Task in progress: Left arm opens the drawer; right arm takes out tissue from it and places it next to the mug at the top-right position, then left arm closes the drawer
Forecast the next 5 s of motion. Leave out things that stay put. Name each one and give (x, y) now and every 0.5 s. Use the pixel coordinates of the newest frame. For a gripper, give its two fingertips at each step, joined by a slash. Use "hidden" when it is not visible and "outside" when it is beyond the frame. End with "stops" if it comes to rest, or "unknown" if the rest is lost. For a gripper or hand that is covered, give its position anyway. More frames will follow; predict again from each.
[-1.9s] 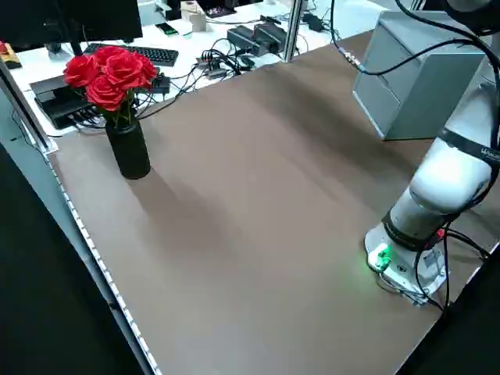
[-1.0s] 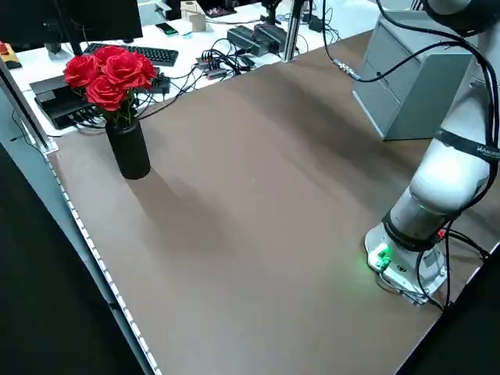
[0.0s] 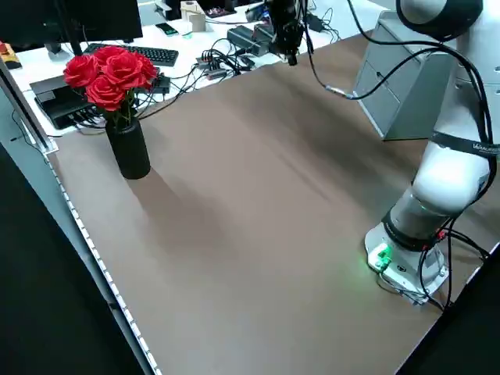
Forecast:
left gripper: (291, 63)/(295, 64) (317, 74)/(319, 76) (343, 73)/(345, 76) (357, 71)/(358, 74) (365, 73)/(366, 76) (373, 76)/(374, 79) (377, 78)/(378, 80) (381, 79)/(382, 82) (383, 80)/(384, 83) stops

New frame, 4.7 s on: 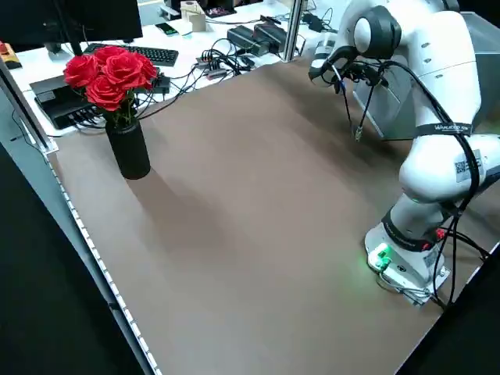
gray wooden drawer: (412, 63) (412, 63) (412, 63) (412, 63) (409, 64) (405, 64) (400, 64) (385, 65) (373, 66) stops
left gripper: (386, 82)/(387, 84) (386, 82)/(387, 84) (386, 82)/(387, 84) (386, 82)/(386, 84) (380, 81)/(381, 84) (375, 81)/(376, 83) (368, 80)/(369, 83) (351, 80)/(352, 83) (336, 81)/(337, 84) (332, 85)/(333, 88) (328, 89)/(329, 92)

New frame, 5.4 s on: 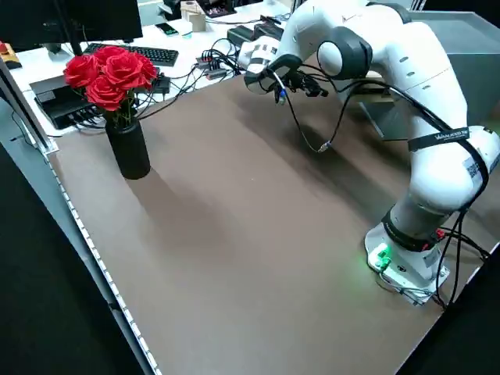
green tissue pack: hidden hidden hidden hidden (357, 63) (357, 63) (357, 63) (355, 59) (355, 35) (355, 20) hidden
left gripper: (325, 92)/(326, 95) (306, 65)/(306, 68) (292, 45)/(293, 47) (281, 28)/(283, 29) (270, 12)/(273, 12) outside outside outside outside outside outside
right gripper: outside outside outside outside (352, 50)/(370, 58) (351, 55)/(366, 62) (351, 59)/(363, 66) (353, 56)/(361, 60) (358, 29)/(364, 33) (361, 12)/(366, 16) outside

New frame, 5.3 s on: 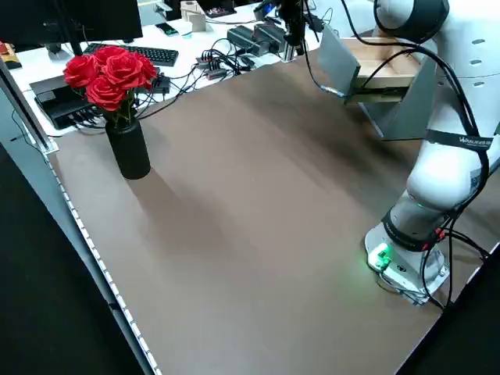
gray wooden drawer: (370, 66) (370, 66) (378, 66) (394, 65) (401, 64) (407, 64) (411, 63) stops
left gripper: (299, 53)/(302, 54) (318, 53)/(321, 54) (340, 52)/(343, 54) (361, 50)/(363, 53) (370, 51)/(371, 54) (378, 52)/(380, 54) (384, 52)/(385, 54) (386, 51)/(388, 54) (388, 51)/(389, 53) (388, 49)/(389, 51) (387, 47)/(389, 49)

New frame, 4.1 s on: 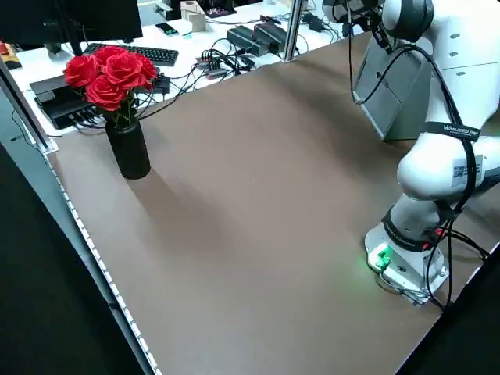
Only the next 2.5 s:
left gripper: (388, 51)/(390, 53) (387, 48)/(389, 51) (387, 46)/(388, 48) (337, 40)/(340, 41) (295, 34)/(298, 35) outside

